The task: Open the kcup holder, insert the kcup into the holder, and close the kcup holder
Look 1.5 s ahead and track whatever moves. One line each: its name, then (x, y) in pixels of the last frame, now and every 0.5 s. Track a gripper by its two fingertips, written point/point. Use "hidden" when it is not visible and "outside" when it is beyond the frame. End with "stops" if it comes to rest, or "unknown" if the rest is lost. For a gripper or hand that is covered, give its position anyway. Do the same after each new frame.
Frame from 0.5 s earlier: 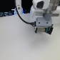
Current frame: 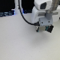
black k-cup holder drawer with beige handle: (43, 25) (44, 22) (44, 21) (44, 21)
robot gripper with teal fingertips: (38, 32)/(46, 31) (41, 30)/(48, 28) (44, 26)/(51, 24) (45, 21)/(50, 19)

